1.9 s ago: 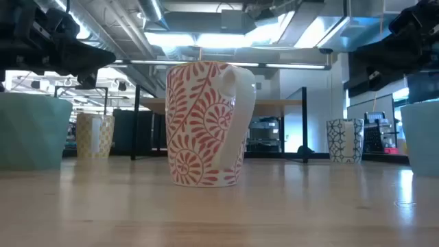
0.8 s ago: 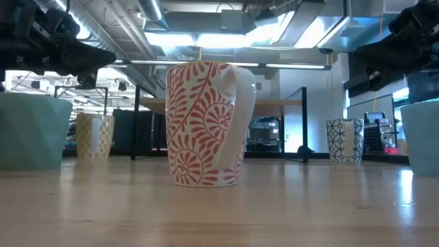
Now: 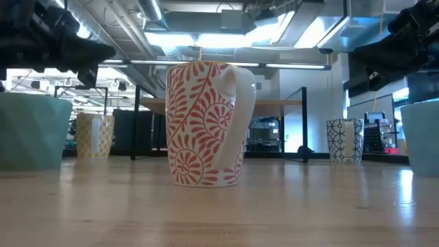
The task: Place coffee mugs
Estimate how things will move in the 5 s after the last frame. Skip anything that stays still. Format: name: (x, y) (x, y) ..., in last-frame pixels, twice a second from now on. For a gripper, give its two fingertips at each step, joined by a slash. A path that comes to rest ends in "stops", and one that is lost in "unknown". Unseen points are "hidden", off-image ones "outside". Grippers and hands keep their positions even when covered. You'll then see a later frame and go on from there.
robot's left gripper: (115, 51)/(114, 50) (116, 15)/(115, 14) (150, 15)/(150, 14) (195, 5)/(195, 3) (230, 5)/(230, 3) (239, 53)/(242, 45) (238, 100)/(244, 91) (227, 122)/(235, 117) (233, 137)/(241, 134) (241, 128)/(250, 124) (244, 111)/(252, 105)

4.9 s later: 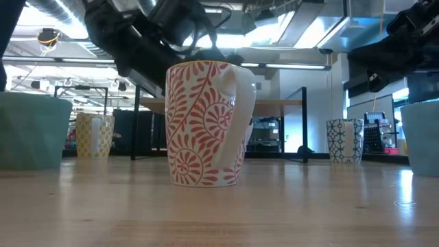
gray diamond-patterned mug: (224, 135) (224, 135) (224, 135) hidden hidden hidden hidden hidden hidden hidden (255, 46)
robot's left gripper: (243, 125)/(251, 120) (216, 68)/(222, 60) (220, 81)/(224, 75) (219, 84)/(222, 79) (219, 82)/(222, 76) (206, 94)/(208, 90) (205, 98)/(207, 94) (205, 100)/(208, 96) (203, 81)/(205, 76) (178, 24)/(178, 15) (174, 16)/(174, 6)
robot's right gripper: (351, 55)/(350, 57) (346, 64)/(344, 66) (317, 90)/(316, 93) (273, 117)/(274, 121) (243, 131)/(244, 135) (229, 119)/(230, 123) (210, 127)/(213, 131) (202, 124)/(203, 125) (202, 122)/(202, 122) (218, 57)/(218, 57) (258, 17)/(258, 17)

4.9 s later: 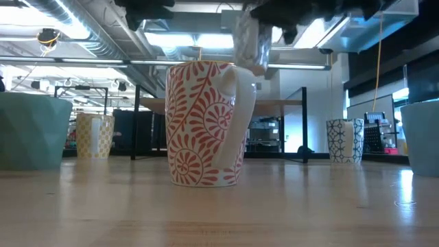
gray diamond-patterned mug: (252, 42) (267, 61) (272, 75) (269, 84) (270, 88) stops
robot's left gripper: (174, 16)/(174, 6) (175, 18)/(175, 8) (175, 20)/(176, 11) (175, 22)/(177, 13) (175, 22)/(177, 13) (175, 22)/(177, 13) (175, 22)/(177, 13) (175, 22)/(177, 13) (176, 17)/(176, 6) (177, 8)/outside (173, 6)/outside
robot's right gripper: (251, 15)/(251, 15) (266, 43)/(266, 43) (269, 63)/(269, 63) (268, 75)/(268, 75) (271, 79)/(271, 79) (271, 80)/(271, 81) (275, 77)/(274, 80) (291, 63)/(291, 67) (286, 28)/(283, 37) (302, 7)/(294, 22) (313, 33)/(297, 55)

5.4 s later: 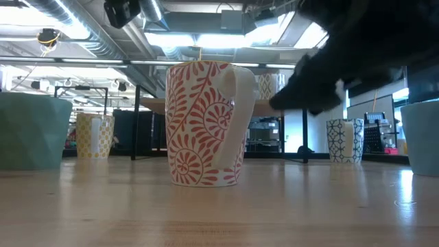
red floral mug: (209, 123) (209, 123) (203, 123) (198, 123) (195, 123) (195, 123) (203, 124) (217, 122) (225, 105) (230, 61) (226, 32)
robot's left gripper: outside outside outside (163, 42)/(160, 24) (137, 32)/(131, 10) (121, 99)/(115, 87) (164, 112)/(159, 99) (173, 109)/(170, 96) (170, 79)/(166, 60) outside outside
robot's right gripper: (298, 79)/(271, 109) (238, 102)/(225, 123) (205, 94)/(203, 111) (204, 97)/(202, 112) (204, 97)/(202, 112) (204, 97)/(202, 111) (205, 99)/(203, 113) (202, 104)/(202, 112) (198, 89)/(198, 90) outside outside

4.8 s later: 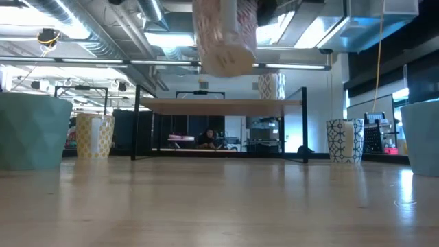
red floral mug: (226, 28) (226, 39) (227, 49) (233, 60) (234, 76) (233, 80) (230, 80) stops
robot's left gripper: outside outside outside outside outside outside outside outside outside (230, 18)/(241, 3) (234, 50)/(250, 47)
robot's right gripper: outside outside (208, 25)/(208, 26) (220, 44)/(220, 44) (222, 60)/(222, 60) (222, 67)/(222, 68) (225, 73)/(225, 76) (242, 69)/(243, 73) (286, 46)/(286, 53) (325, 14)/(321, 21) (337, 13)/(332, 20)

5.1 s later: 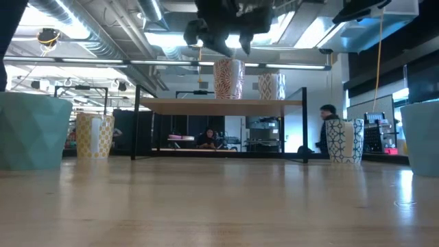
red floral mug: (229, 81) (229, 81) (229, 81) (228, 81) (214, 80) (227, 79) (242, 80) (247, 81) (245, 83) (242, 85) (242, 86)
robot's left gripper: (232, 54)/(249, 53) (230, 67)/(247, 66) (229, 72)/(245, 71) (232, 71)/(243, 71) (236, 71)/(239, 71) (242, 71)/(244, 71) (261, 71)/(262, 71) (263, 75)/(264, 75) (253, 80)/(253, 80) stops

